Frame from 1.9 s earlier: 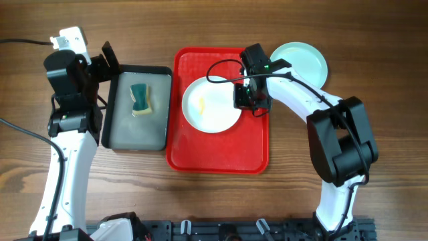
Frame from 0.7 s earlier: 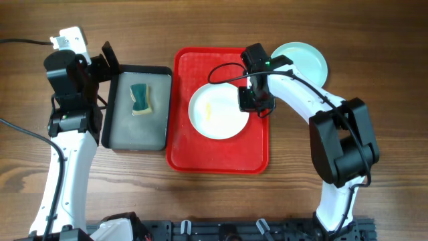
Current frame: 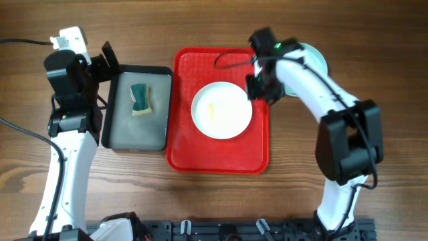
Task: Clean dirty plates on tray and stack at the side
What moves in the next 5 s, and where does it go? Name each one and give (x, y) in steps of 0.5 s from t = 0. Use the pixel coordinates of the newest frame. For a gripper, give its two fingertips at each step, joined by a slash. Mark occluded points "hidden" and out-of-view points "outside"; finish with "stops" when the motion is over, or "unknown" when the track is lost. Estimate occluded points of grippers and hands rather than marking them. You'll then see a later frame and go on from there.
robot's left gripper: (71, 54)/(108, 48) (71, 54)/(108, 48) (92, 72)/(125, 65) (129, 111)/(143, 104) (140, 88)/(145, 86) (133, 96)/(143, 94) (130, 99)/(142, 97) (132, 106)/(145, 105) (134, 105)/(144, 104) (135, 103)/(143, 102) (138, 100)/(138, 100)
robot's right gripper: (251, 97)/(264, 96) (268, 53)/(298, 57) (266, 37)/(297, 42) stops

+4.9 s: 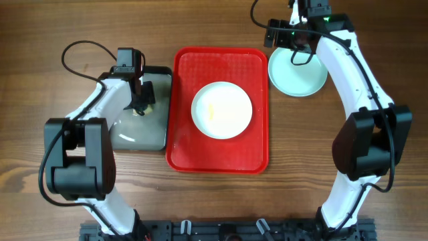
white plate: (221, 110) (221, 110) (221, 110) (221, 110) (221, 110) (221, 110) (221, 110) (216, 109) (215, 111) (214, 112) (211, 114)
green and yellow sponge: (142, 100) (142, 91) (142, 93) (142, 95) (142, 95) (142, 95) (142, 95) (142, 95) (142, 95) (139, 91) (140, 84)
robot's left gripper: (140, 104)/(140, 104) (139, 87)/(139, 87) (139, 91)/(139, 91) (140, 95)/(140, 95) (140, 95)/(140, 95) (140, 95)/(140, 95) (140, 95)/(140, 95) (140, 95)/(140, 95) (140, 94)/(140, 94) (140, 94)/(140, 94) (134, 85)/(134, 85)
robot's right gripper: (266, 37)/(297, 42) (266, 37)/(297, 42) (260, 39)/(287, 50) (250, 88)/(265, 90) (246, 107)/(254, 107) (249, 107)/(252, 107) (250, 108)/(251, 108) (245, 106)/(245, 106) (243, 108)/(243, 108) (243, 108)/(243, 108) (238, 111)/(238, 111)

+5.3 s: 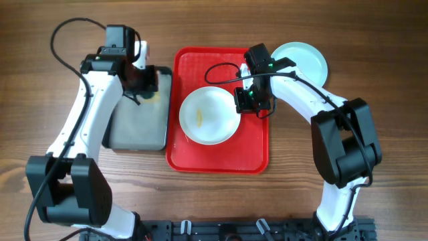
green and yellow sponge: (148, 88) (191, 93) (193, 102) (194, 109) (195, 111) (199, 114) (209, 116) (217, 118) (211, 121) (206, 123) (196, 110)
robot's left gripper: (150, 87)/(150, 87) (191, 94)/(192, 94) (195, 106)/(195, 106) (194, 110)/(194, 110) (194, 116)/(194, 116) (196, 116)/(196, 116) (202, 116)/(202, 116) (220, 122)/(221, 122) (202, 116)/(202, 116) (197, 125)/(198, 125) (224, 122)/(224, 122)

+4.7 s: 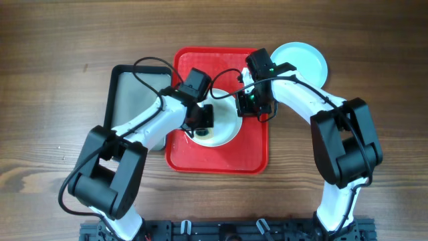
white plate: (212, 117) (212, 117) (211, 117) (211, 117) (211, 116) (210, 110) (208, 104) (189, 76) (143, 69) (127, 44) (126, 43)
green and yellow sponge: (203, 125) (191, 101) (158, 96) (131, 97) (132, 91) (131, 83) (131, 76) (125, 72) (109, 93) (110, 97) (109, 98)
robot's left gripper: (205, 126)/(205, 126) (216, 113)/(216, 113) (142, 99)/(142, 99) (123, 94)/(123, 94) (127, 88)/(127, 88) (127, 84)/(127, 84) (126, 77)/(127, 77) (122, 74)/(122, 74) (105, 94)/(105, 93) (108, 99)/(108, 99) (108, 99)/(108, 98)
robot's right gripper: (239, 115)/(239, 115) (239, 115)/(239, 115) (234, 113)/(242, 113) (232, 111)/(241, 111) (234, 110)/(241, 110) (235, 113)/(236, 113) (237, 101)/(237, 101) (216, 75)/(216, 75) (176, 65)/(176, 65) (160, 23)/(160, 23) (151, 26)/(151, 26)

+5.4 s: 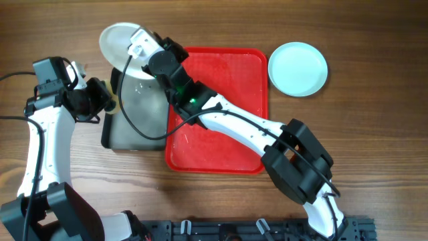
white plate: (131, 51) (147, 52) (247, 43) (279, 57) (298, 67) stops
green and yellow sponge: (109, 97) (111, 90) (134, 85) (139, 95) (143, 101) (143, 103) stops
robot's left gripper: (108, 98)/(108, 98) (109, 91)/(109, 91) (131, 86)/(132, 86) (141, 100)/(141, 100) (141, 101)/(141, 101) (137, 102)/(144, 101) (126, 103)/(154, 99) stops
robot's right gripper: (156, 36)/(157, 36) (183, 46)/(184, 45) (277, 48)/(277, 48) (323, 67)/(323, 67) (325, 78)/(325, 78) (317, 73)/(336, 82) (300, 62)/(325, 72) (299, 62)/(324, 72) (299, 61)/(324, 72) (300, 58)/(326, 68) (328, 16)/(364, 23)

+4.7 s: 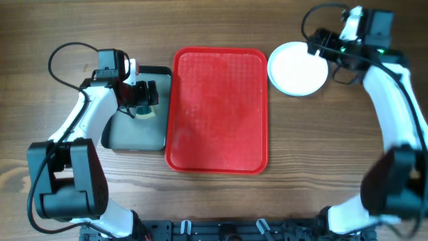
robot's right gripper: (309, 39)/(337, 49) (348, 15)/(390, 19) (363, 58)/(412, 58) (366, 49)/(417, 48) (344, 97)/(391, 92) (338, 113)/(378, 111) (312, 117)/(351, 113) (293, 129)/(331, 115) (311, 121)/(349, 120) stops

